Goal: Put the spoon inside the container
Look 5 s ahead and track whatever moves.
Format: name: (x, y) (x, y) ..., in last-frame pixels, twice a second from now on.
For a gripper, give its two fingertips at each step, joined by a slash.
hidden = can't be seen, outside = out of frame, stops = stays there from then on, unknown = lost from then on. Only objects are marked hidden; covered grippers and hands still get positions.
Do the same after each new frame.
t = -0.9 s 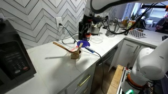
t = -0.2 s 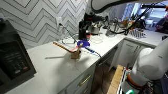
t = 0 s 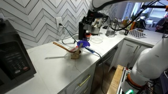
white plastic spoon: (96, 26) (96, 26) (96, 26) (96, 26) (96, 26) (96, 26) (96, 26) (96, 26) (96, 26) (96, 25) (96, 20)
gripper: (89, 25)/(84, 27) (99, 22)/(93, 24) (106, 21)/(100, 22) (109, 22)/(102, 23) (105, 25)/(99, 25) (105, 24)/(99, 24) (100, 24)/(95, 21) (98, 25)/(94, 23) (98, 26)/(96, 25) (97, 26)/(97, 26) (98, 20)/(98, 20)

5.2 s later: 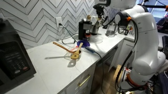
white plastic spoon: (96, 17) (101, 16) (104, 16) (106, 18) (106, 20) (107, 22) (109, 27) (106, 30) (103, 32) (101, 33) (100, 35)
gripper: (99, 18)/(99, 18) (104, 16)/(104, 16) (112, 14)/(112, 14) (108, 17)/(107, 17) (111, 18)/(110, 19) (112, 19)/(111, 19) (113, 24)/(113, 24) (110, 27)/(110, 27) (104, 30)/(103, 30) (106, 31)/(105, 31) (105, 33)/(104, 33)

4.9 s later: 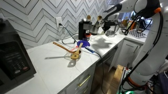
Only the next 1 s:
white plastic spoon: (100, 35) (99, 37) (99, 38)
gripper: (105, 33)/(105, 33) (106, 33)/(103, 33) (108, 27)/(104, 28)

